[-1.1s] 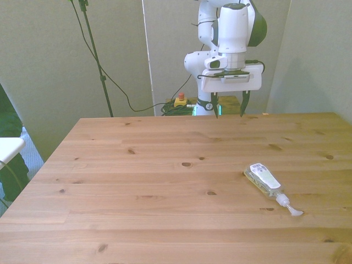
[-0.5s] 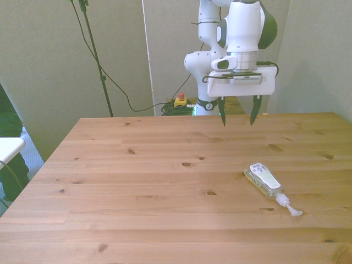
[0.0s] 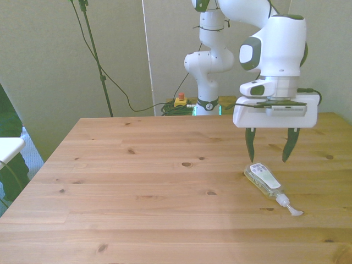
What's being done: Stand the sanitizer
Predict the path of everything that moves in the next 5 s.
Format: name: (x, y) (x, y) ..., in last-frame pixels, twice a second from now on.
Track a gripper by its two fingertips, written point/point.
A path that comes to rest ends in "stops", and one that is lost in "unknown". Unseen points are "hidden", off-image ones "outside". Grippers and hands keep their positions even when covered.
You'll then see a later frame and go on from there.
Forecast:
clear sanitizer pump bottle: (269, 185) (269, 185) (269, 185) (268, 185) (265, 186) (263, 187) (259, 187) (247, 185) (240, 186) (242, 181) (243, 180)
robot gripper: (252, 162)/(284, 162) (271, 194)/(305, 194) (267, 204)/(301, 205) (265, 209)/(294, 210) (262, 210)/(284, 212) (260, 212)/(275, 214) (256, 210)/(270, 213) (241, 192)/(256, 195) (235, 177)/(249, 180) (238, 166)/(252, 171) (238, 164)/(253, 170)

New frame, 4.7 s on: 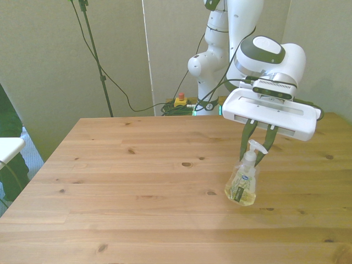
clear sanitizer pump bottle: (244, 178) (242, 182) (237, 193) (233, 202) (233, 200) stops
robot gripper: (240, 162)/(254, 167) (238, 166)/(252, 171) (231, 177)/(246, 184) (227, 187)/(241, 193) (227, 183)/(243, 190) (222, 177)/(247, 187) (220, 169)/(254, 180) (229, 152)/(261, 157) (232, 134)/(261, 134) (231, 126)/(259, 120) (223, 118)/(249, 116)

